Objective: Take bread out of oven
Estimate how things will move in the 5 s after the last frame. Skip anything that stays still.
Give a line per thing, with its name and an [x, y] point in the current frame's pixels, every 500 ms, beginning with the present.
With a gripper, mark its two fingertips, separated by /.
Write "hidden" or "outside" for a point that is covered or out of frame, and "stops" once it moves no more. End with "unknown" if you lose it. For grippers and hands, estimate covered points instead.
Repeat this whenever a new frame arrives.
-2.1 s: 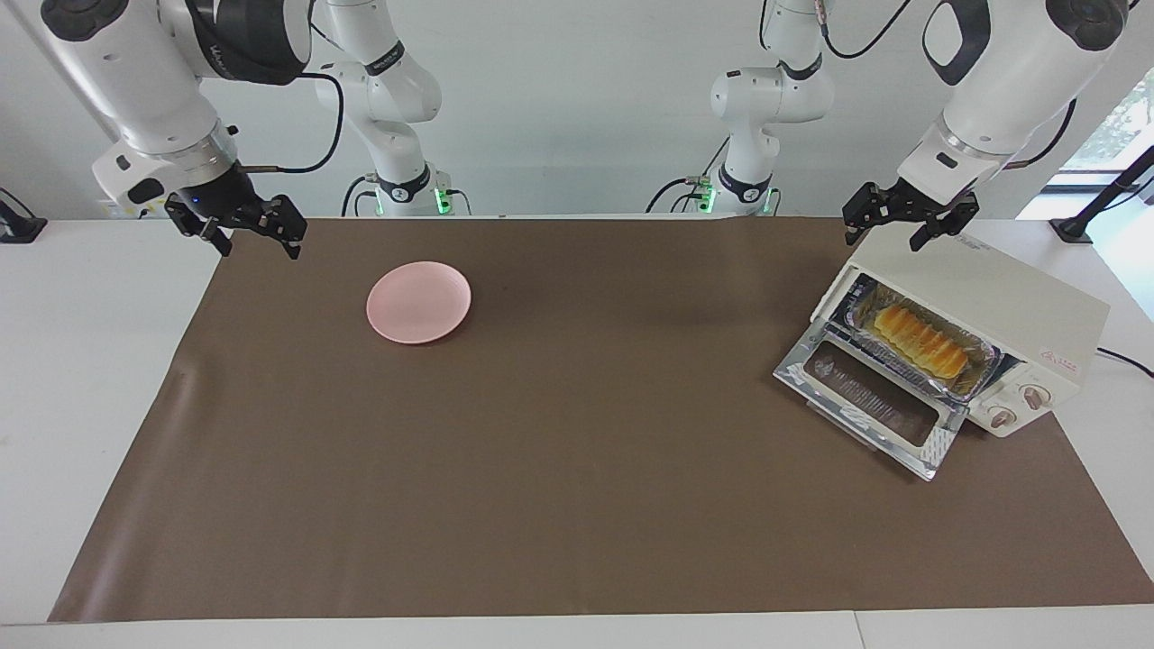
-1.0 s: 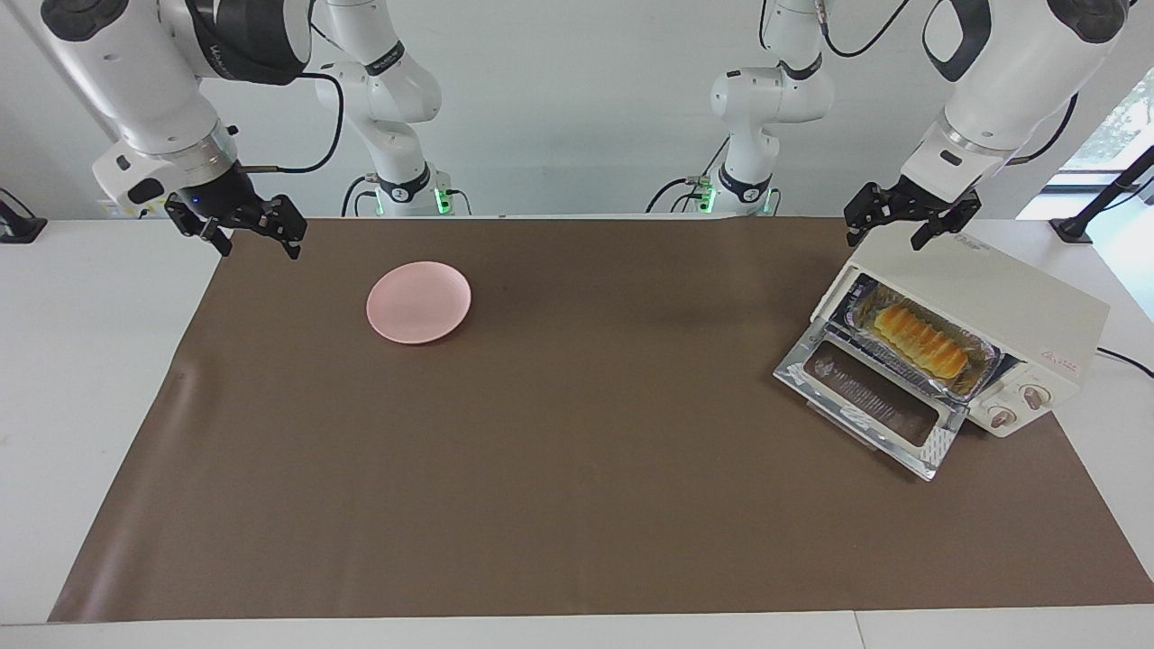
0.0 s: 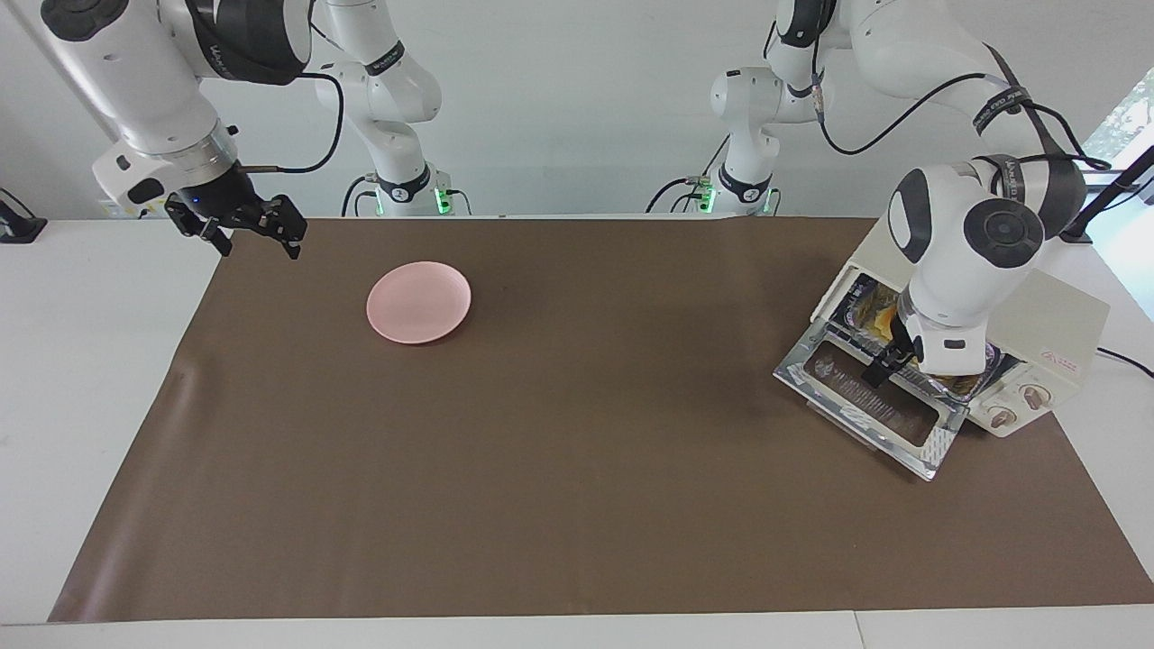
foil tray: [916, 339] [916, 339] [916, 339] [916, 341] [916, 351] [887, 364] [797, 369] [736, 365] [663, 358] [591, 348] [564, 351]
golden ridged bread loaf: [920, 341] [920, 341] [920, 341] [919, 343] [918, 352] [887, 366] [798, 371] [738, 369] [662, 363] [592, 352] [569, 358]
robot's left gripper: [876, 380]/[915, 346] [868, 385]/[900, 350] [874, 386]/[900, 356] [875, 383]/[893, 363] [886, 371]/[887, 371] [841, 387]/[841, 387] [760, 391]/[760, 390] [704, 387]/[704, 386] [623, 365]/[624, 365] [545, 358]/[546, 358] [528, 353]/[528, 353]

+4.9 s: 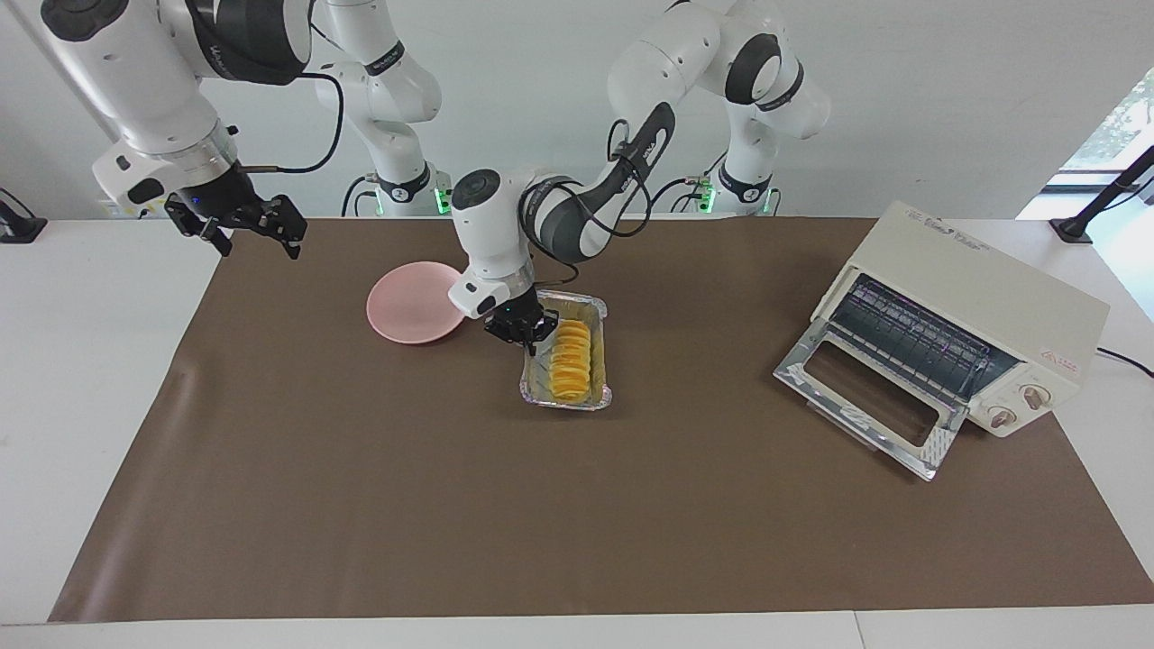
foil tray: [566, 352] [559, 349] [557, 348] [557, 348] [557, 348] [557, 348] [557, 348] [557, 349] [532, 370] [443, 385] [393, 391]
golden ridged bread loaf: [570, 359] [566, 356] [566, 355] [566, 355] [566, 355] [566, 355] [566, 355] [565, 357] [538, 380] [452, 396] [405, 401]
robot's left gripper: [530, 354]/[531, 354] [523, 352]/[524, 352] [512, 363]/[535, 359] [565, 374]/[618, 358] [775, 327]/[836, 317] [834, 285]/[894, 278] [853, 241]/[912, 237] [833, 239]/[892, 237] stops
robot's right gripper: [229, 251]/[293, 254] [228, 251]/[291, 254] [245, 254]/[309, 255] [313, 275]/[376, 270] [429, 308]/[484, 300] [488, 337]/[538, 334] [495, 348]/[541, 349] [518, 353]/[530, 354] [510, 364]/[511, 364] [389, 390]/[390, 390] [365, 386]/[366, 386]

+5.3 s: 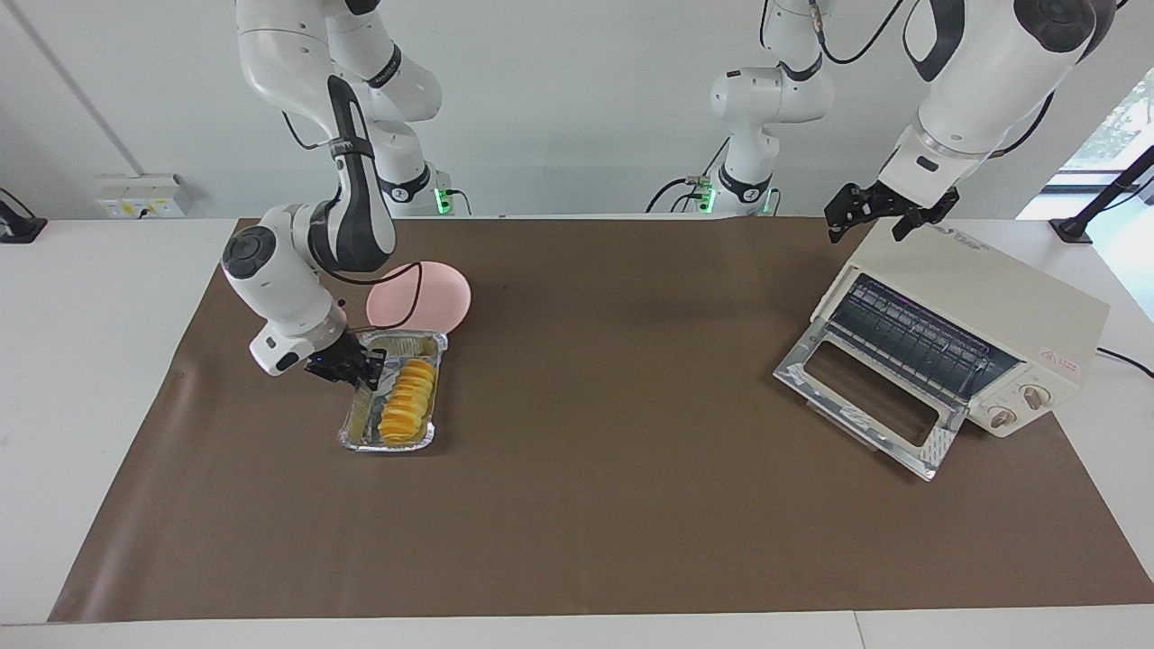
golden ridged bread loaf: [407, 400] [407, 400] [407, 400] [407, 400] [404, 401] [386, 365] [382, 302] [399, 267] [414, 287] [419, 301] [418, 301]
robot's right gripper: [363, 387]/[373, 387] [353, 378]/[401, 373] [370, 385]/[419, 382] [377, 386]/[419, 383] [394, 388]/[407, 387] [389, 366]/[393, 366] [378, 263]/[382, 262] [396, 244]/[399, 244] [411, 275]/[415, 275] [419, 291]/[424, 291] [387, 277]/[424, 274]

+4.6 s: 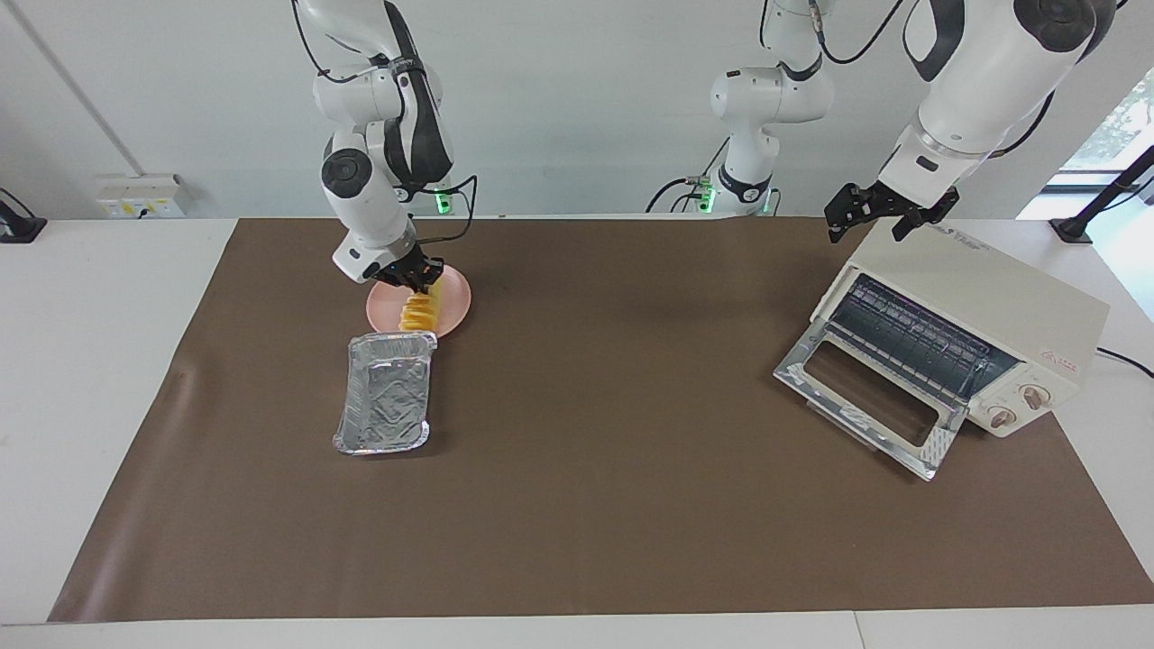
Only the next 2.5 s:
robot's right gripper: [419, 291]/[424, 291] [380, 273]/[420, 270] [293, 237]/[350, 236] [233, 216]/[299, 220] stops

